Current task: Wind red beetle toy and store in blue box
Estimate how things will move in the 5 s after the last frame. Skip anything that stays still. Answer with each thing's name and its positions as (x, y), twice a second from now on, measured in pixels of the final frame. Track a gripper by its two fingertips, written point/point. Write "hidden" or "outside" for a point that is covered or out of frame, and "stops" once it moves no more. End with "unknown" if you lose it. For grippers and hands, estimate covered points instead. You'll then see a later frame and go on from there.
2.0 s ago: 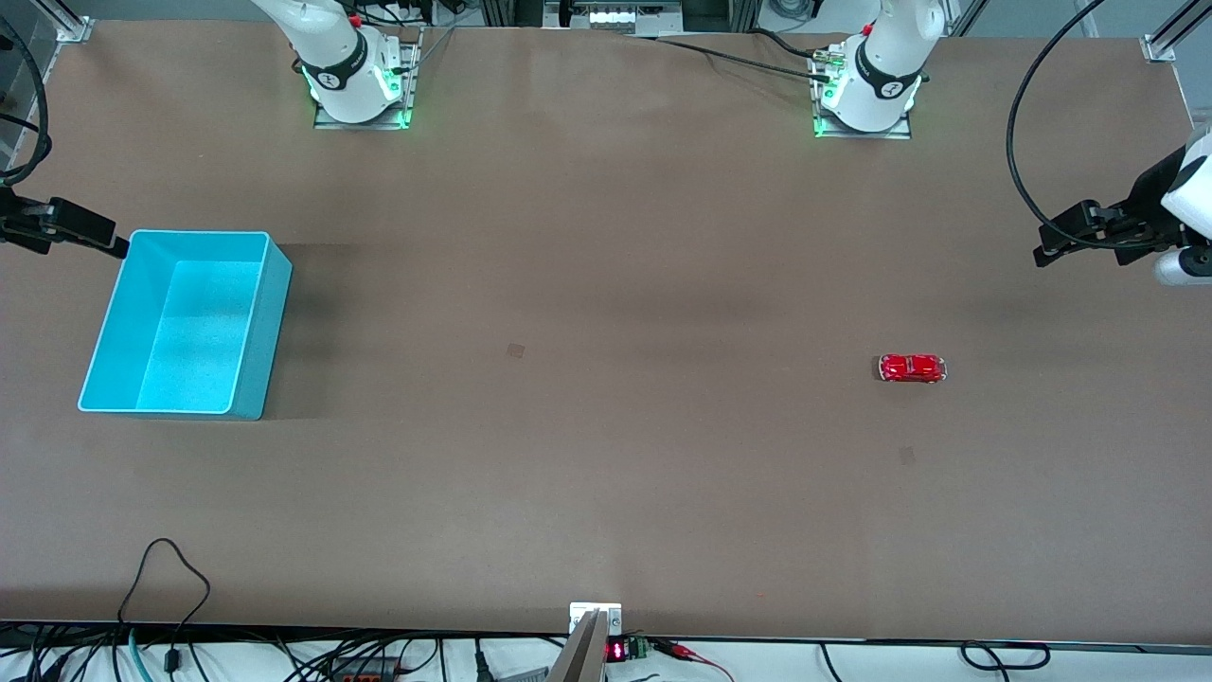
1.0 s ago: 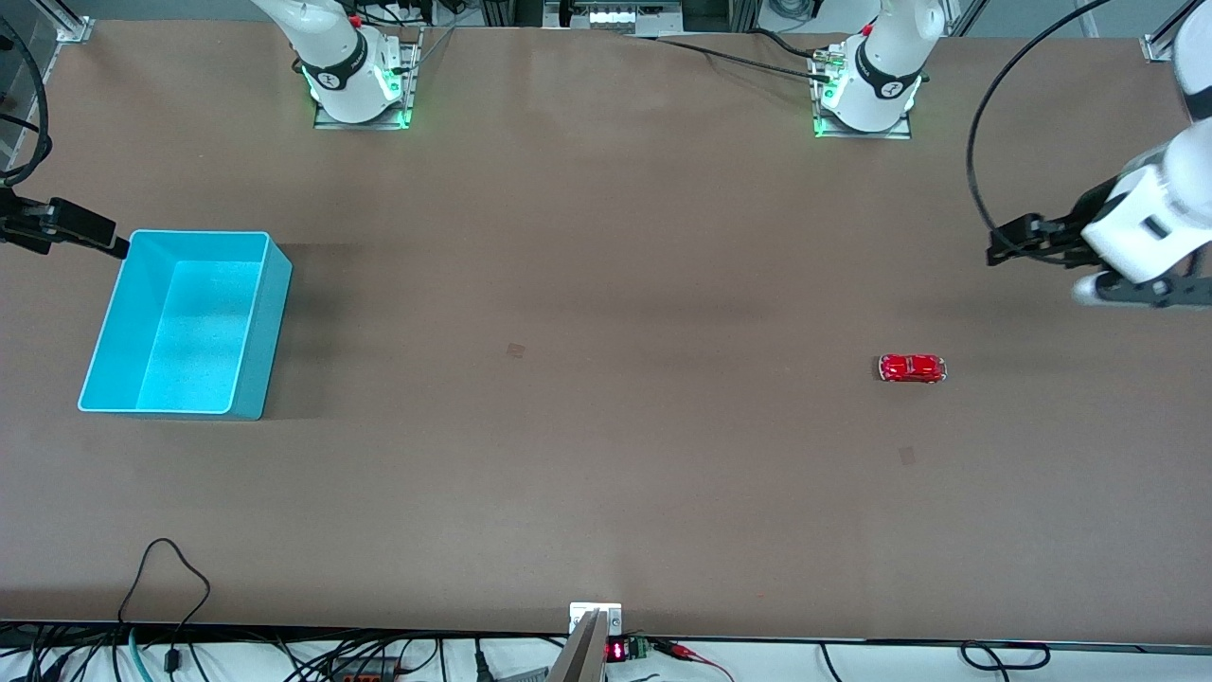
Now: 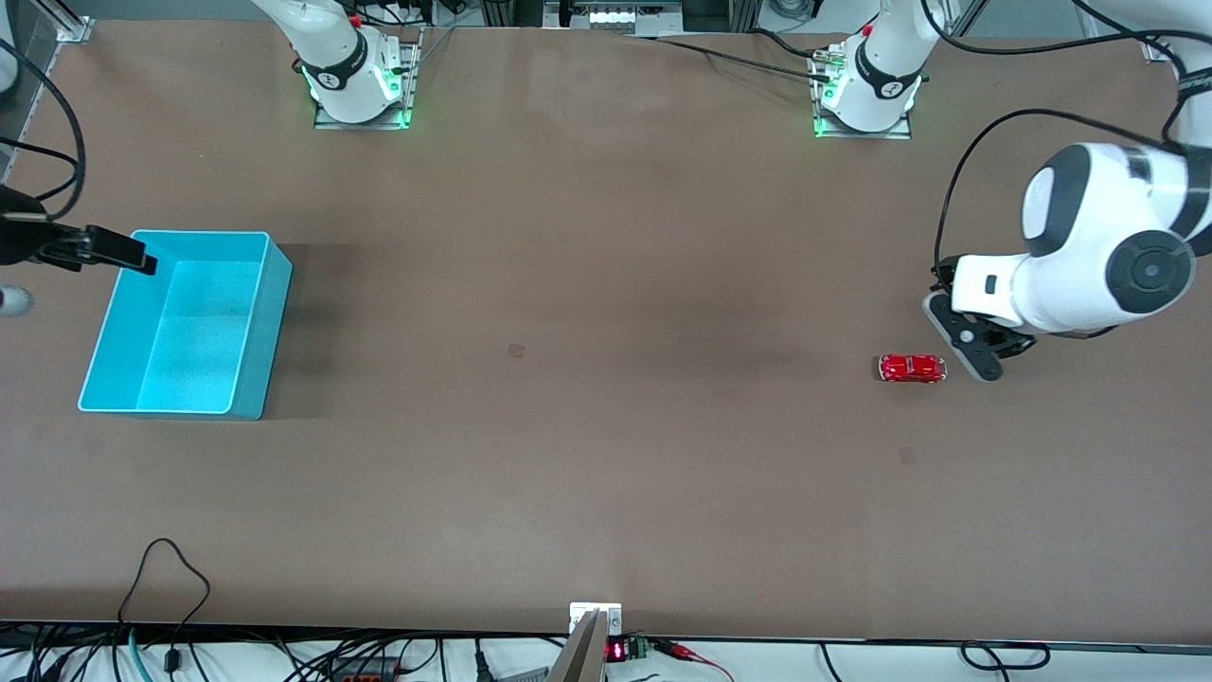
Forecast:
red beetle toy car: (911, 368) (911, 368) (911, 368) (911, 368) (911, 368) (911, 368) (911, 368) (913, 368) (934, 369) (989, 368) (931, 362)
robot's left gripper: (938, 287)/(975, 334) (925, 300)/(942, 351) (912, 316)/(919, 366) (921, 334)/(926, 381) (917, 340)/(923, 386) (917, 348)/(921, 380) (917, 355)/(920, 377) (917, 355)/(920, 377) (937, 355)/(941, 377) (1001, 357)/(1003, 379) (1014, 340)/(1014, 381)
robot's right gripper: (84, 264)/(151, 267) (114, 270)/(177, 272) (117, 270)/(181, 272) (131, 278)/(193, 279) (163, 290)/(223, 289) (148, 291)/(209, 292) (152, 292)/(212, 293) (165, 294)/(225, 292) (140, 297)/(205, 295) stops

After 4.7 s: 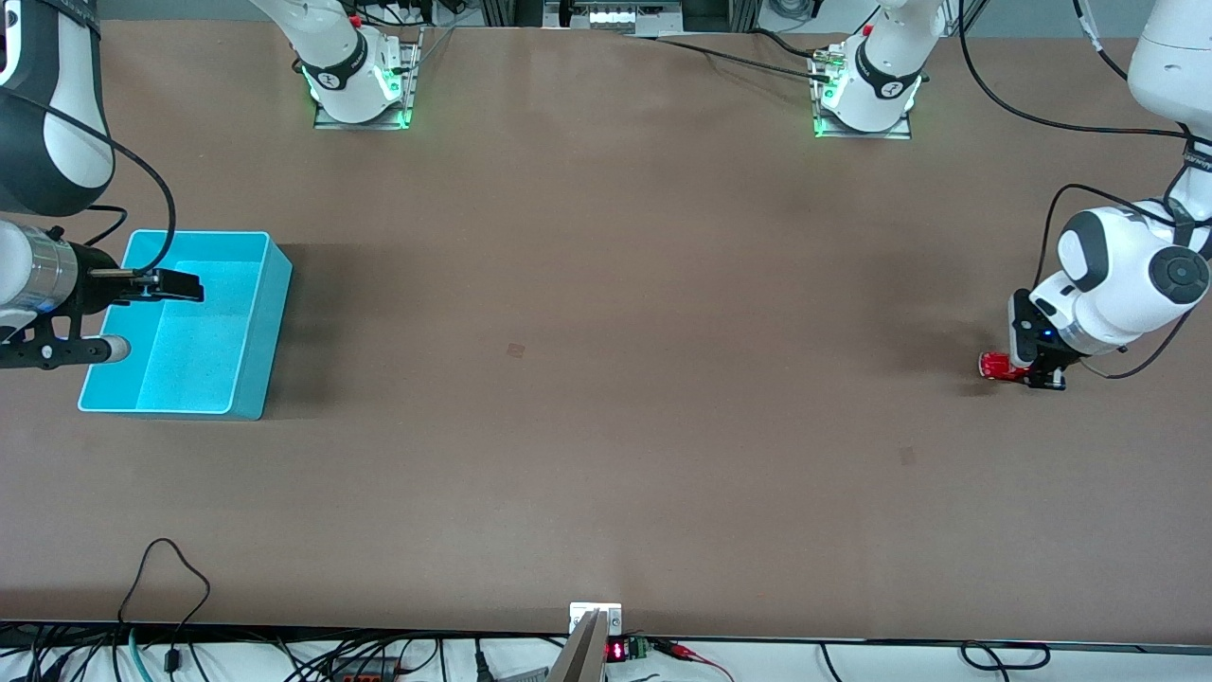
red beetle toy car: (1011, 368) (886, 359) (761, 351) (527, 335) (319, 320) (326, 318) (326, 318) (326, 318) (326, 318) (323, 322) (319, 326)
robot's left gripper: (1018, 356)/(1020, 378) (1019, 335)/(1015, 384) (1012, 329)/(1007, 382) (974, 336)/(997, 389) (971, 356)/(1027, 386) (994, 358)/(1061, 359) (1027, 311)/(1097, 308) (1027, 299)/(1096, 296) (1034, 283)/(1105, 279) (1038, 274)/(1110, 270) (1032, 264)/(1104, 260)
robot's right gripper: (132, 298)/(198, 293) (132, 297)/(198, 293) (129, 297)/(196, 293) (128, 296)/(194, 293) (117, 294)/(183, 292) (140, 302)/(201, 294) (218, 313)/(271, 296) (301, 300)/(339, 265) (298, 320)/(318, 276) (320, 329)/(336, 286) (327, 325)/(335, 304)

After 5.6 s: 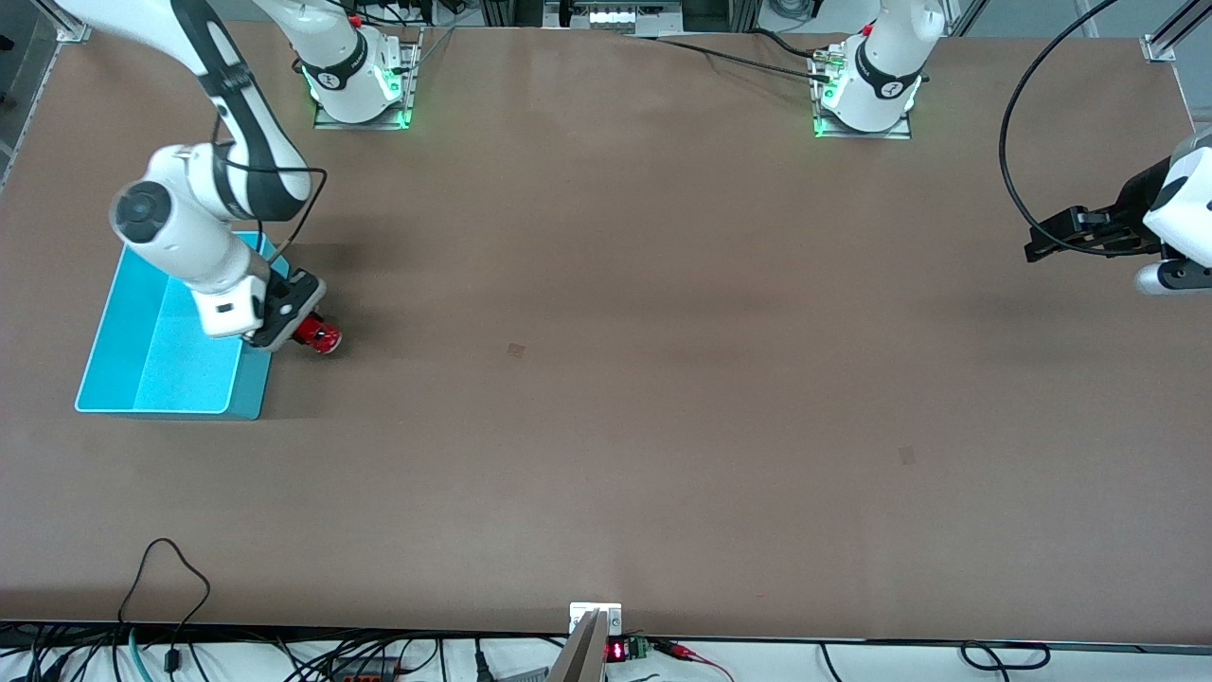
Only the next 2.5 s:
red beetle toy car: (314, 332) (212, 323) (161, 314) (199, 302) (221, 294) (226, 289)
robot's right gripper: (301, 340)/(317, 320) (202, 333)/(229, 322) (148, 306)/(173, 307) (197, 297)/(218, 302) (198, 296)/(232, 304) (111, 292)/(162, 300)

